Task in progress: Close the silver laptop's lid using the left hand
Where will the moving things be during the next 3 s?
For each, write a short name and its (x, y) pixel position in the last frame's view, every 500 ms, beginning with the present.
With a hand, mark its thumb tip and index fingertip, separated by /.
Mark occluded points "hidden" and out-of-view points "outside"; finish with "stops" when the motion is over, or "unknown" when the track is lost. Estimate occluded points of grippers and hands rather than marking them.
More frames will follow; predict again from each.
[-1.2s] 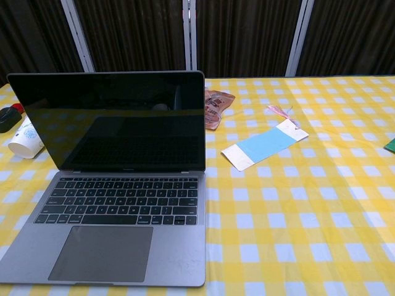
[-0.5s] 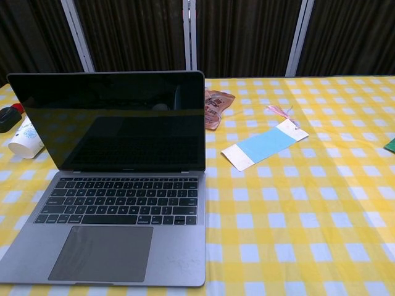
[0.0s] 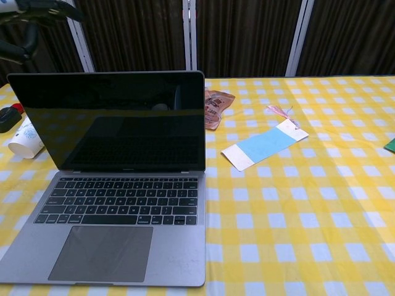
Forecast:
silver laptop: (107, 179) (107, 179) (106, 191) (106, 221) (107, 229) stops
left robot hand: (33, 25)/(82, 19) (78, 48)/(107, 74) (64, 67)/(95, 98) (47, 117)/(79, 156) (54, 169)/(82, 206) (67, 220)/(91, 252) (62, 178)/(102, 198)

